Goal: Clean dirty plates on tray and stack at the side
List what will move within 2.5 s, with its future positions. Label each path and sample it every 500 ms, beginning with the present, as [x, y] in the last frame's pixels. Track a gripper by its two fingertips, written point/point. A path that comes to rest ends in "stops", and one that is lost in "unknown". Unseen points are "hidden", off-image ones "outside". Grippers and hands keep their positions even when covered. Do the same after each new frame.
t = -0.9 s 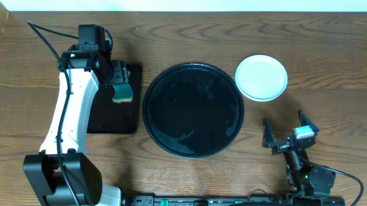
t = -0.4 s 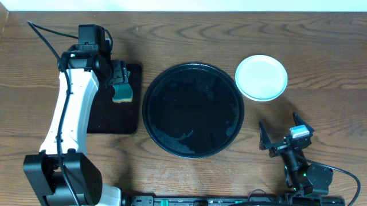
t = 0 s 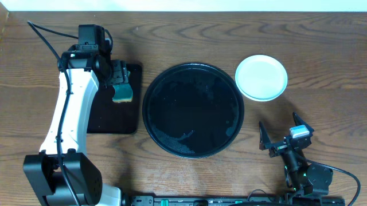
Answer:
robot's left gripper: [99, 79]/[122, 75] [91, 60]/[116, 56] [98, 105]/[122, 102] [101, 120]/[125, 117] stops

